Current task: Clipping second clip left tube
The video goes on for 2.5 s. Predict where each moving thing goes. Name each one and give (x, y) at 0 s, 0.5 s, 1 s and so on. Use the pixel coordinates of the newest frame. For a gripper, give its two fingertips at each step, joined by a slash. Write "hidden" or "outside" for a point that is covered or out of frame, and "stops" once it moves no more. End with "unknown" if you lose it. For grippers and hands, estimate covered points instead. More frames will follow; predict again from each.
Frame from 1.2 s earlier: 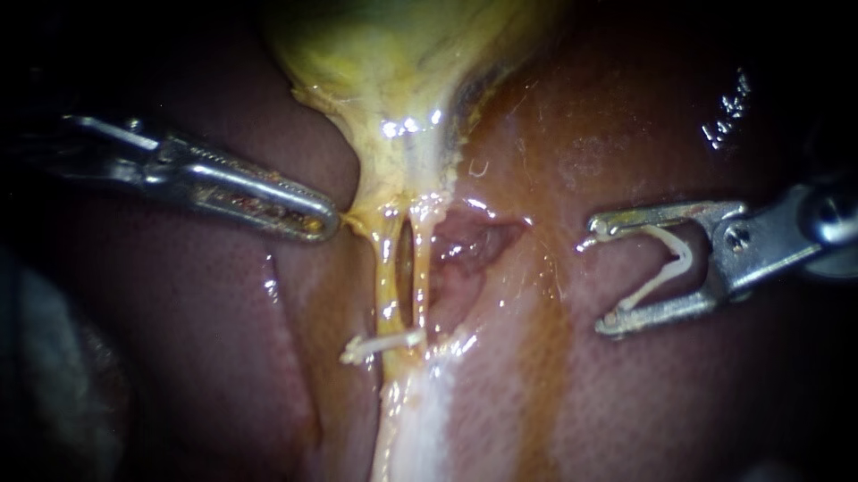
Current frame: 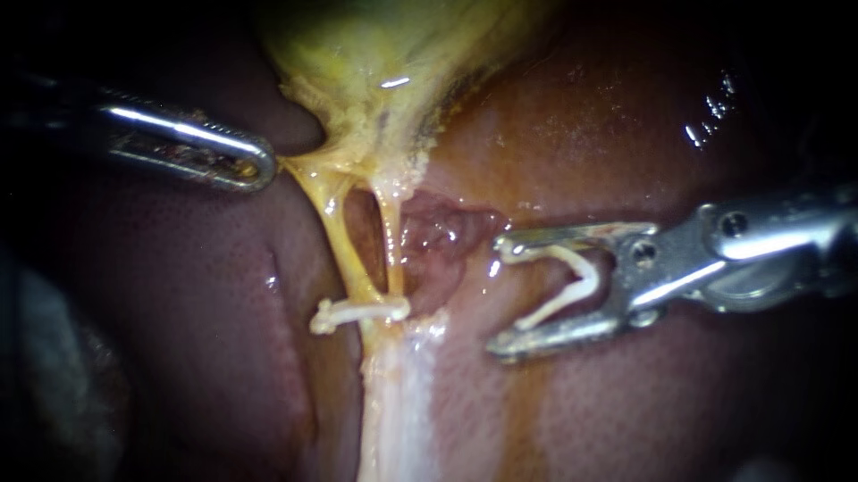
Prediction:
white surgical clip: (556, 284) (469, 273) (430, 282) (412, 291) (380, 310) (343, 333)
white surgical clip: (359, 313) (359, 314) (359, 316) (359, 316) (350, 328) (338, 343)
yellow duct: (343, 246) (343, 247) (344, 249) (346, 250) (341, 256) (334, 262)
right gripper: (496, 244)/(488, 348) (412, 234)/(390, 332) (380, 250)/(358, 340) (368, 261)/(347, 346) (330, 280)/(311, 368) (284, 303)/(269, 395)

